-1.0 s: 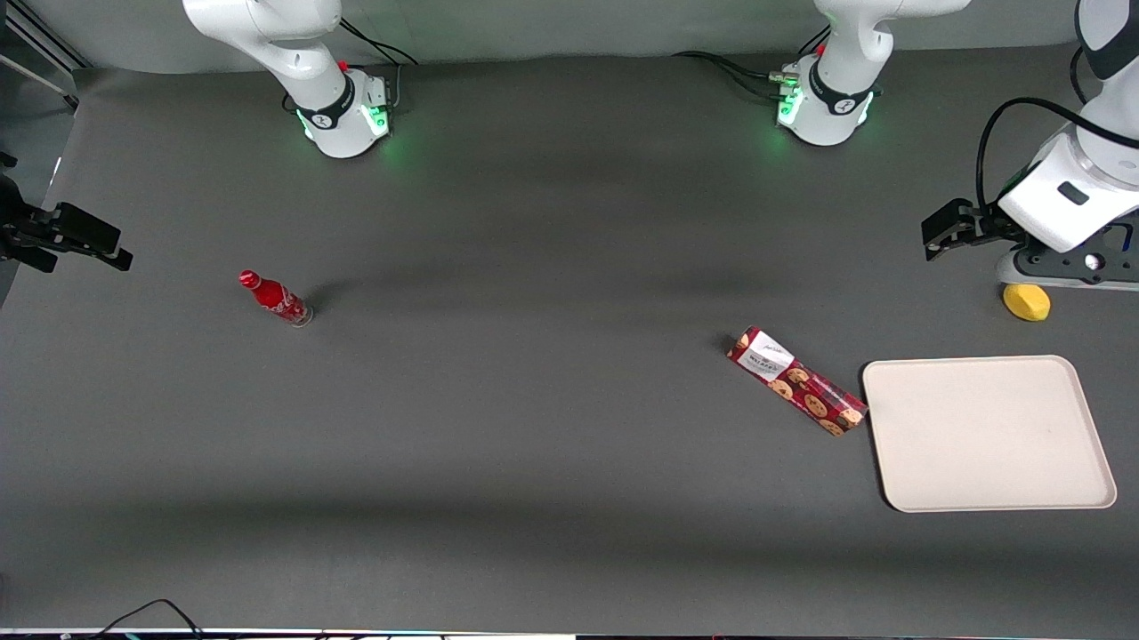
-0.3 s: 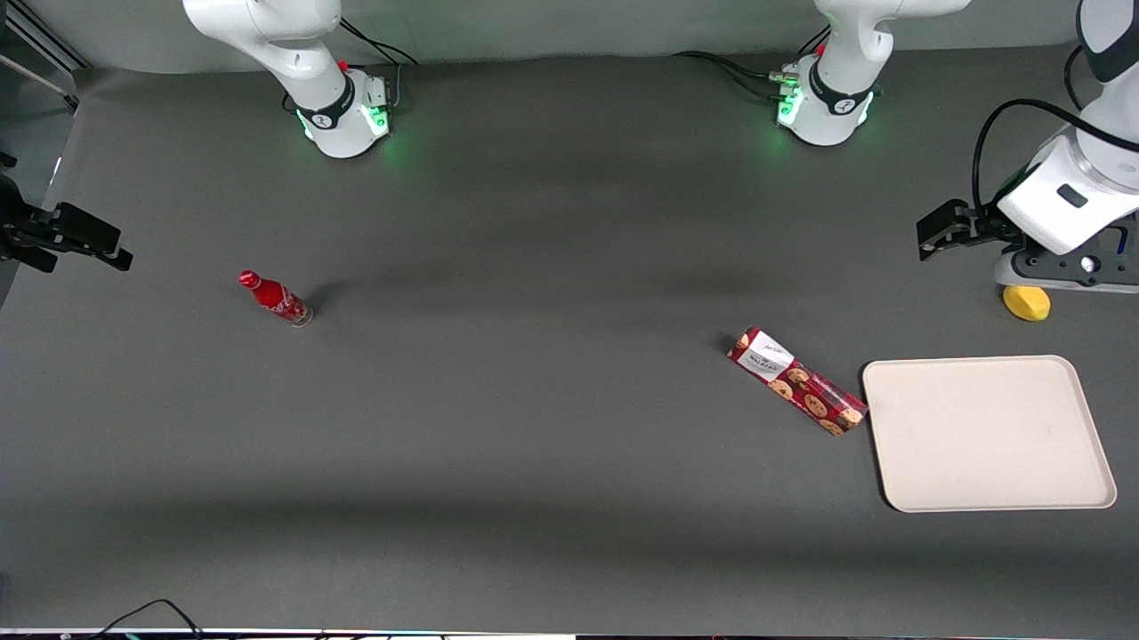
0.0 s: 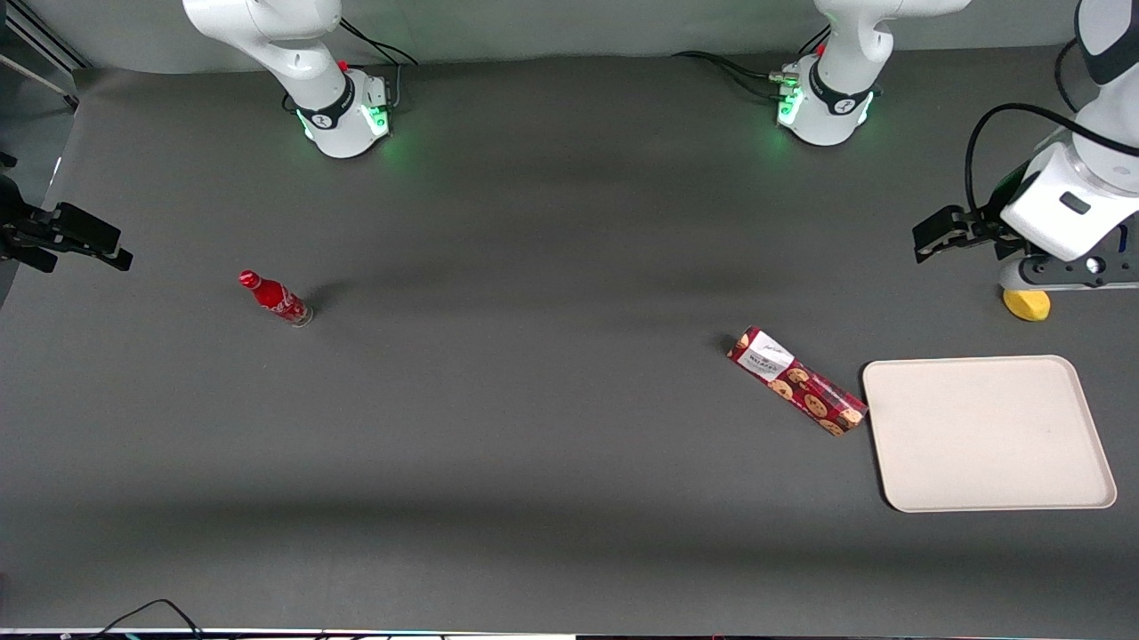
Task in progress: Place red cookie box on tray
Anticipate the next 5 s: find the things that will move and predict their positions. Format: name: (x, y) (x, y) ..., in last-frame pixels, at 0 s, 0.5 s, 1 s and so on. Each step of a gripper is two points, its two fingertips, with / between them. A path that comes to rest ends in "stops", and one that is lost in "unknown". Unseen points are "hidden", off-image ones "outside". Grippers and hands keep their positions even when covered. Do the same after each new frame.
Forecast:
red cookie box: (797, 380) (797, 380) (797, 380) (797, 380) (797, 380) (797, 380) (797, 380) (797, 379) (832, 374) (952, 378) (1062, 395)
gripper: (919, 258)/(993, 254) (854, 301)/(903, 260) (829, 378)/(863, 334) (817, 418)/(845, 375) (798, 410)/(825, 371) (779, 390)/(806, 354) (777, 382)/(797, 359) (790, 374)/(792, 372) (828, 369)/(831, 368) (944, 370)/(947, 370) (1075, 386)/(1079, 387)

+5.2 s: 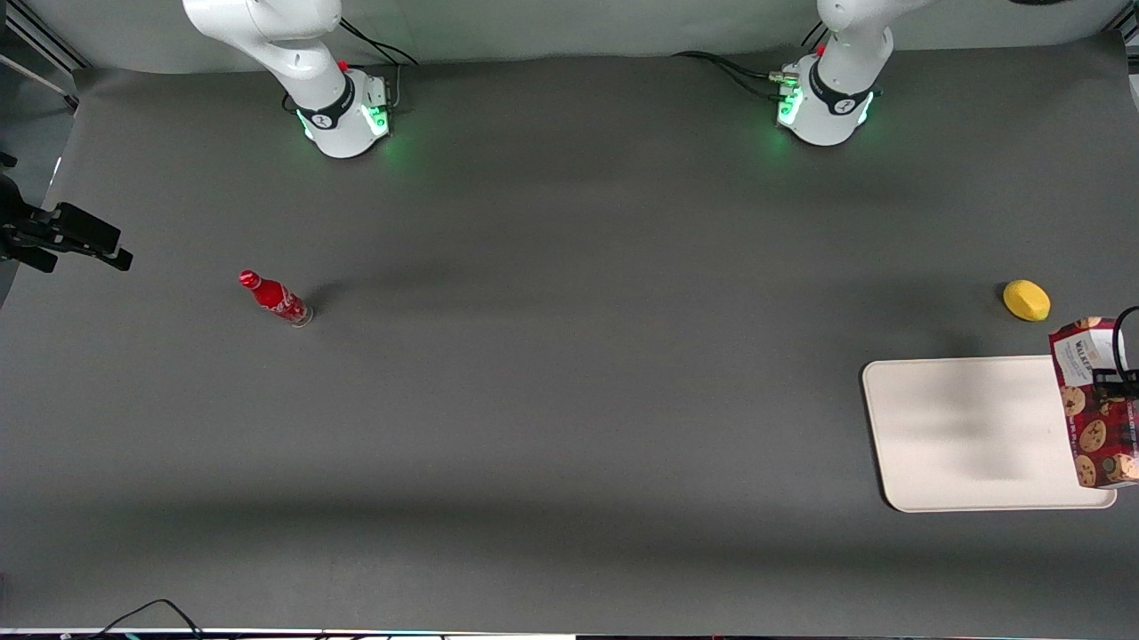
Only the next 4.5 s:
gripper: (1094, 393)/(1098, 393) (1079, 407)/(1082, 407) (1075, 400)/(1079, 400) (1076, 401)/(1079, 401) (1062, 404)/(1093, 406) (1062, 408)/(1120, 412) (1085, 376)/outside (986, 303)/(1057, 295) (950, 253)/(1022, 244) (919, 249)/(990, 246)

